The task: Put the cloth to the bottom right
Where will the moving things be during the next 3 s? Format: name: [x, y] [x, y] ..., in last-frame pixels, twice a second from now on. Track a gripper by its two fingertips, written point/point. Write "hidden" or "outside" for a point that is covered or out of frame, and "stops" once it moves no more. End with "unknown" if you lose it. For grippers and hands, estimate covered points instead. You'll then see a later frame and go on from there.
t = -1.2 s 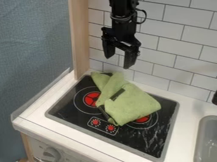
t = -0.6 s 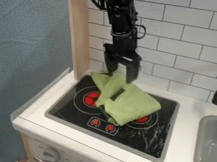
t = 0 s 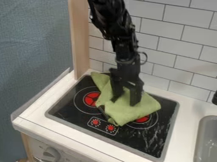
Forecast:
green cloth: [124, 98] [127, 100] [134, 107] [141, 114] [141, 123] [135, 129] [134, 130]
black robot gripper: [116, 96]/[133, 105] [118, 104]/[135, 112] [126, 110]/[144, 120] [133, 116]/[152, 128] [133, 125]/[153, 139] [129, 127]/[149, 142] [132, 114]/[152, 129]

